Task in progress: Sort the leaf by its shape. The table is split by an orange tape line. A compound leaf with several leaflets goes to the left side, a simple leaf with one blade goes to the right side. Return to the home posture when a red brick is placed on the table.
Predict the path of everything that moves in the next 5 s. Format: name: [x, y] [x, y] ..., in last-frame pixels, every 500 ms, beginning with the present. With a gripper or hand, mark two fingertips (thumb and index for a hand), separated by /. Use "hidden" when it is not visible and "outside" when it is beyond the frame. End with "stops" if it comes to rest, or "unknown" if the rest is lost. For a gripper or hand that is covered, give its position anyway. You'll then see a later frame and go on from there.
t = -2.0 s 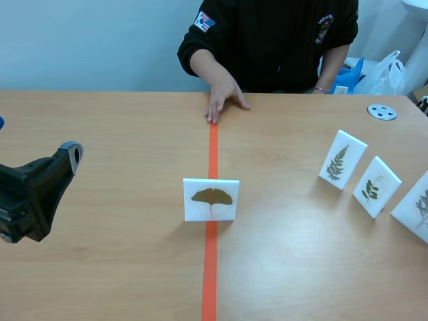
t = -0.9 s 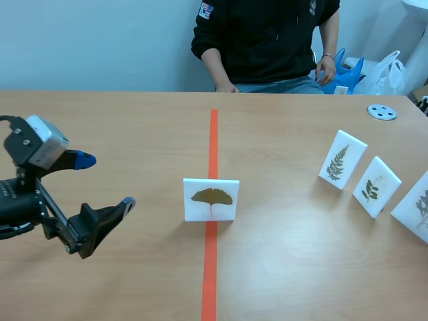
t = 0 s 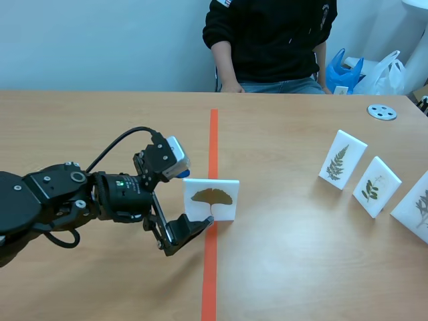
white card with ginkgo leaf: [211, 200] [211, 200] [211, 200] [211, 197] [172, 175] [99, 150] [60, 168] [45, 179] stops
white card with small round leaf: hidden hidden hidden hidden hidden hidden hidden hidden hidden [362, 92] [330, 89]
human hand on the left: [245, 93]/[237, 100] [245, 93]/[237, 100] [245, 93]/[238, 100] [245, 93]/[238, 100] [244, 93]/[237, 100] [244, 93]/[237, 100] [244, 93]/[237, 100] [243, 93]/[237, 100] [243, 93]/[237, 100] [260, 92]/[254, 96] [290, 90]/[284, 93]
human hand on the right: outside outside outside outside outside outside outside outside outside [358, 90]/[366, 88] [329, 83]/[333, 86]
robot's left gripper: [186, 176]/[210, 215] [196, 189]/[212, 223] [202, 200]/[205, 206] [203, 202]/[204, 203] [183, 182]/[183, 182] [86, 163]/[86, 164] [47, 176]/[48, 176] [30, 178]/[43, 184] [23, 178]/[65, 197] outside/[23, 127] outside/[15, 88]

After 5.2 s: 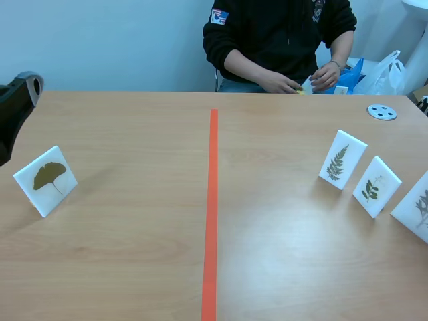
white card with small round leaf: [308, 88] [296, 91] [266, 130] [236, 170] [211, 201] [211, 201] [211, 201] [211, 201] [211, 201] [211, 201] [200, 198]
human hand on the left: [302, 88]/[296, 92] [287, 92]/[281, 95] [271, 100]/[254, 107] [256, 109]/[227, 120] [244, 113]/[209, 128] [247, 105]/[222, 117] [249, 97]/[235, 106] [249, 92]/[242, 100] [246, 93]/[239, 100] stops
human hand on the right: [310, 79]/[312, 84] [303, 86]/[313, 94] outside outside outside outside outside outside outside [334, 94]/[345, 96] [335, 94]/[346, 96]
robot's left gripper: outside/[31, 75] outside/[43, 78] outside/[44, 80] outside/[44, 80] outside/[45, 81] [62, 147]/[108, 181] [132, 191]/[163, 234] [170, 180]/[197, 218] [211, 181]/[236, 219] [208, 178]/[232, 218] [207, 192]/[216, 209]

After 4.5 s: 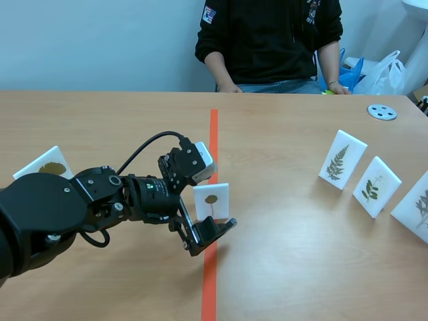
white card with small round leaf: [211, 201] [200, 198] [189, 194] [178, 191] [92, 189] [51, 195] [45, 203] [45, 208] stops
red and green brick flower: [328, 96] [329, 96] [329, 96] [329, 96] [329, 96] [329, 96] [329, 96] [329, 96] hidden hidden [262, 117]
human hand on the left: [243, 93]/[235, 100] [243, 93]/[235, 100] [243, 93]/[235, 100] [243, 93]/[235, 100] [243, 93]/[235, 100] [243, 93]/[235, 100] [243, 93]/[235, 100] [252, 93]/[244, 100] [275, 93]/[267, 99] [286, 92]/[280, 97] [270, 116]/[249, 124]
human hand on the right: [334, 94]/[345, 96] [335, 94]/[346, 96] [335, 94]/[346, 96] [336, 94]/[347, 96] [336, 94]/[347, 96] [336, 94]/[347, 96] [336, 94]/[347, 96] [329, 94]/[339, 96] [311, 94]/[318, 98] [299, 91]/[304, 98] [297, 87]/[302, 96]
robot's left gripper: [208, 178]/[232, 218] [207, 192]/[216, 209] [211, 200]/[212, 201] [181, 191]/[181, 191] [90, 184]/[90, 184] [48, 195]/[49, 195] [36, 197]/[51, 203] [23, 192]/[67, 210] outside/[31, 155] outside/[52, 95] outside/[53, 82]

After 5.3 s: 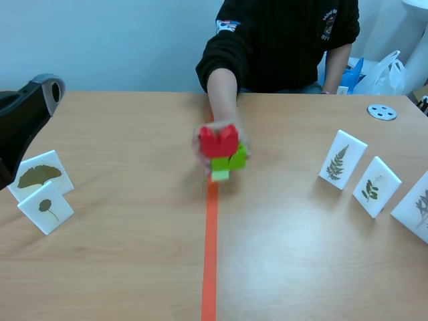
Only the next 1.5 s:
red and green brick flower: [222, 151] [212, 188] stops
human hand on the left: [249, 155]/[205, 167] [243, 197]/[192, 207] [243, 138]/[216, 145] [243, 91]/[236, 95]

